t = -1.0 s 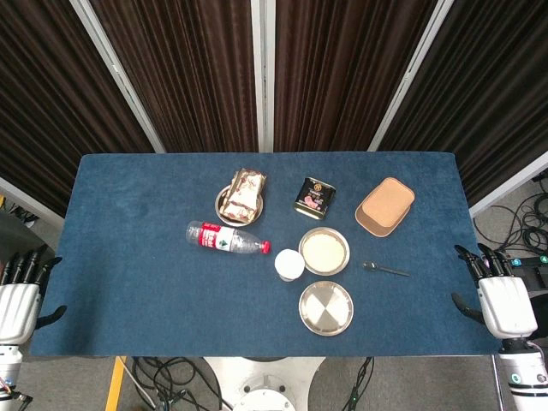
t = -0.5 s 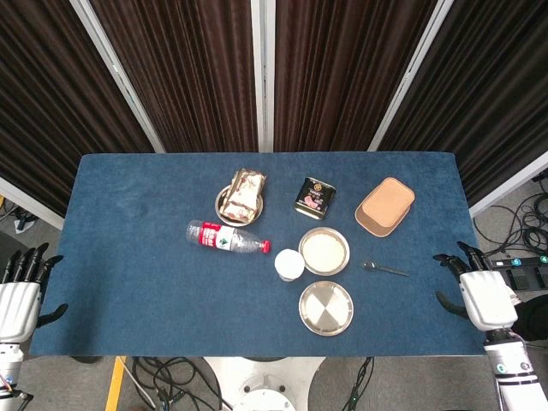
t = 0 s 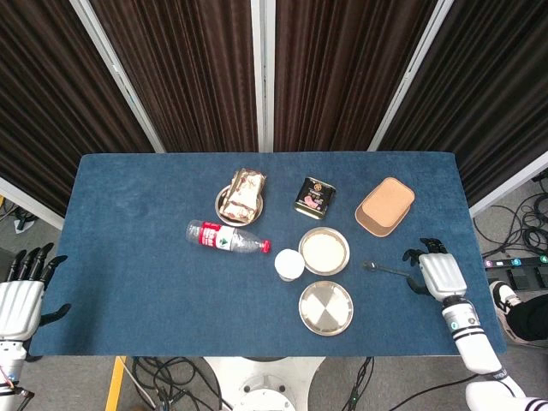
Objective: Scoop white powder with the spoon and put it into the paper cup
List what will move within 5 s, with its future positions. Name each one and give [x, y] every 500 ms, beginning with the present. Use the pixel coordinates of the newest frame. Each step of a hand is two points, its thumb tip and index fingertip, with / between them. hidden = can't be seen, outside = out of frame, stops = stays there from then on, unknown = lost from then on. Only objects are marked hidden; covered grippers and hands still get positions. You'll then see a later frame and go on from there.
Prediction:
small metal spoon: [384, 269] [384, 269] [384, 269] [384, 268] [380, 262] [368, 247] [339, 246] [334, 247] [338, 247] [335, 244] [318, 247]
right robot hand: [408, 278]/[404, 259] [396, 274]/[392, 261] [392, 273]/[389, 263] [390, 273]/[386, 263] [386, 266]/[382, 257] [376, 250]/[369, 241] [347, 247]/[337, 238] [341, 248]/[331, 238] [346, 248]/[337, 240] [346, 248]/[337, 238] [328, 250]/[318, 240]

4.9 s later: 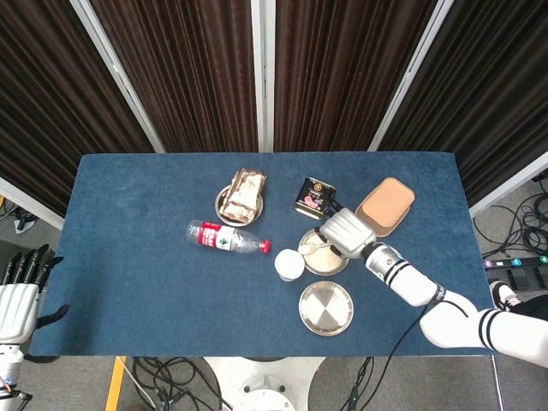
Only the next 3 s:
small metal spoon: [321, 246] [304, 253] hidden hidden hidden [313, 261] [320, 280]
right robot hand: [332, 248]/[323, 239] [310, 254]/[300, 243] [308, 247]/[299, 235] [306, 244]/[301, 237] [307, 243]/[304, 235] [317, 257]/[308, 246] [326, 281]/[316, 269]

